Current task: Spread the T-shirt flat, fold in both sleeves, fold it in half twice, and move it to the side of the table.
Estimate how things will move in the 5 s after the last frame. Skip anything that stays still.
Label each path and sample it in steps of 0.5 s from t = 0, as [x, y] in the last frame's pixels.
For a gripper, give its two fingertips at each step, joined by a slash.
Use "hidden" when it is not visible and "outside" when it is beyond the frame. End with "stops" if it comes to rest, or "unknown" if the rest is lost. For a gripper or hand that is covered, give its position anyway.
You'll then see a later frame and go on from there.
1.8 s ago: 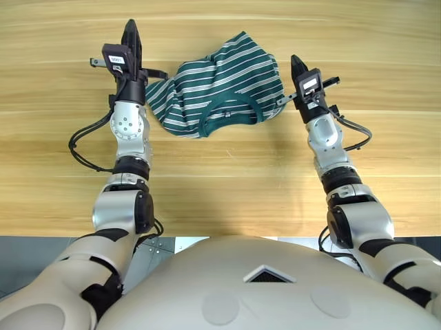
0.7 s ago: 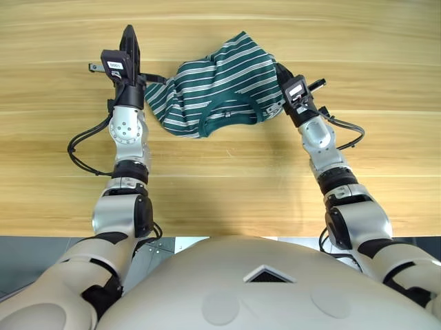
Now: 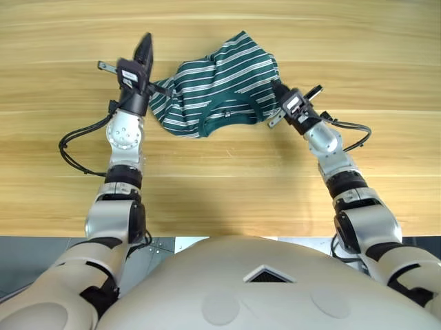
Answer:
green striped T-shirt: [220, 91] [220, 92] [219, 94] [218, 94] [216, 93] [213, 91] stops
left gripper: [148, 32]/[150, 33] [169, 65]/[172, 73] [189, 98]/[194, 112] [196, 116]/[203, 135] [183, 110]/[191, 130] [175, 108]/[185, 128] [160, 75]/[177, 98] [158, 67]/[175, 89] [169, 91]/[179, 109] [180, 115]/[182, 129] [180, 123]/[180, 131]
right gripper: [271, 82]/[274, 80] [269, 94]/[275, 85] [267, 107]/[277, 89] [268, 116]/[280, 94] [271, 118]/[283, 98] [266, 113]/[277, 91] [262, 111]/[272, 88] [262, 111]/[272, 88] [261, 112]/[271, 89] [261, 112]/[271, 90] [262, 110]/[269, 95]

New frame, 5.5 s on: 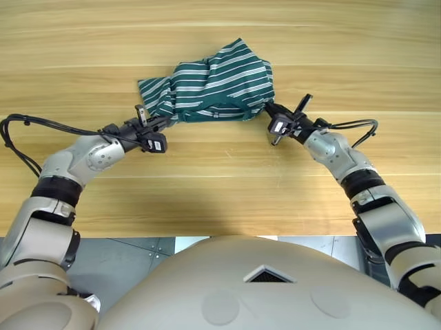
green striped T-shirt: [212, 87] [247, 60] [282, 33] [229, 165] [248, 114] hidden [229, 81] [235, 111] [234, 126] [231, 133] [232, 132]
left gripper: [172, 118]/[172, 121] outside outside outside [125, 0]/[125, 2] outside [189, 144]/[189, 146] [181, 175]/[181, 178] [186, 191]/[186, 201] [190, 188]/[191, 206] [169, 139]/[180, 165]
right gripper: [264, 105]/[265, 102] outside outside outside [398, 25]/[400, 19] outside [296, 120]/[297, 117] [296, 175]/[296, 171] [301, 197]/[302, 183] [307, 194]/[312, 169] [311, 149]/[328, 118]

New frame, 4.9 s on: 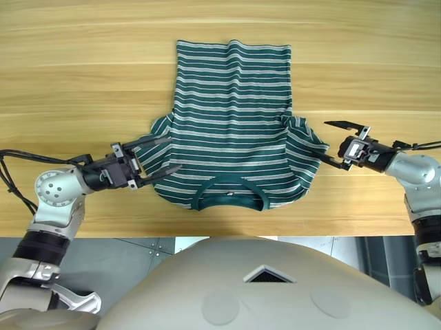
green striped T-shirt: [232, 132] [235, 131] [238, 131] [239, 131] [239, 131] [239, 131] [239, 131] [239, 131] stops
left gripper: [172, 139]/[183, 166] [157, 138]/[168, 164] [142, 137]/[153, 162] [139, 141]/[144, 164] [140, 141]/[142, 161] [143, 142]/[145, 158] [147, 150]/[148, 158] [148, 152]/[149, 155] [153, 148]/[154, 151] [162, 144]/[163, 147] [183, 140]/[183, 143]
right gripper: [310, 152]/[324, 122] [317, 136]/[343, 100] [324, 119]/[361, 78] [323, 115]/[364, 72] [317, 120]/[355, 78] [313, 124]/[349, 81] [312, 126]/[346, 83] [310, 127]/[345, 84] [309, 128]/[343, 84] [306, 130]/[340, 86] [305, 130]/[338, 87]

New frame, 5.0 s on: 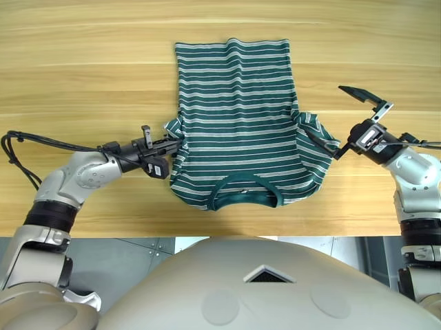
left gripper: [183, 140]/[183, 143] [198, 143]/[198, 146] [205, 144]/[205, 147] [207, 141]/[209, 148] [211, 137]/[214, 151] [195, 120]/[207, 154] [187, 124]/[201, 163] [183, 135]/[195, 174] [185, 142]/[197, 182] [188, 150]/[199, 188] [186, 148]/[198, 186]
right gripper: [305, 130]/[338, 87] [302, 130]/[335, 85] [300, 130]/[333, 87] [299, 130]/[332, 87] [298, 131]/[330, 87] [298, 131]/[330, 87] [298, 131]/[330, 87] [298, 131]/[330, 87] [298, 133]/[330, 89] [298, 133]/[329, 89] [307, 139]/[334, 99]

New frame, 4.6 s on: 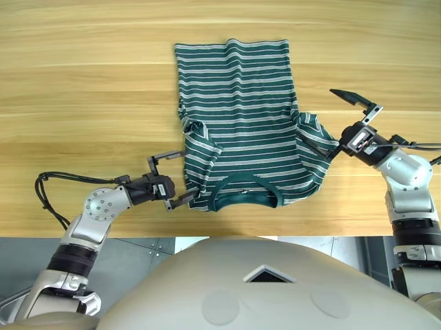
green striped T-shirt: [245, 129] [245, 129] [244, 130] [244, 131] [244, 131] [243, 130] [240, 129] [238, 128] stops
left gripper: [189, 152]/[200, 189] [185, 147]/[197, 185] [181, 142]/[194, 180] [179, 138]/[192, 177] [179, 138]/[193, 177] [180, 138]/[193, 177] [182, 139]/[195, 177] [185, 136]/[197, 175] stops
right gripper: [298, 133]/[329, 89] [310, 141]/[335, 101] [321, 148]/[341, 113] [330, 153]/[342, 124] [330, 146]/[332, 134] [323, 135]/[324, 133] [294, 131]/[295, 129] [274, 138]/[275, 135] [267, 147]/[267, 145] [266, 149]/[269, 136] [275, 162]/[283, 140]

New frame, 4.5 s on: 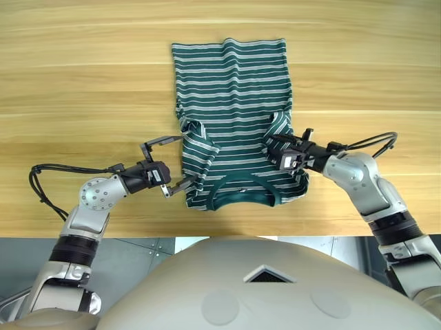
left gripper: [185, 136]/[198, 175] [186, 137]/[199, 176] [187, 138]/[201, 176] [188, 139]/[202, 176] [188, 138]/[202, 176] [187, 137]/[201, 175] [185, 133]/[199, 174] [185, 160]/[190, 198] [187, 182]/[184, 218] [196, 190]/[193, 217] [197, 195]/[195, 210]
right gripper: [266, 149]/[269, 136] [275, 162]/[283, 140] [285, 174]/[296, 144] [294, 186]/[309, 148] [292, 182]/[307, 145] [289, 178]/[306, 141] [285, 167]/[307, 126] [304, 190]/[317, 151] [316, 208]/[320, 172] [302, 207]/[303, 179] [296, 203]/[296, 189]

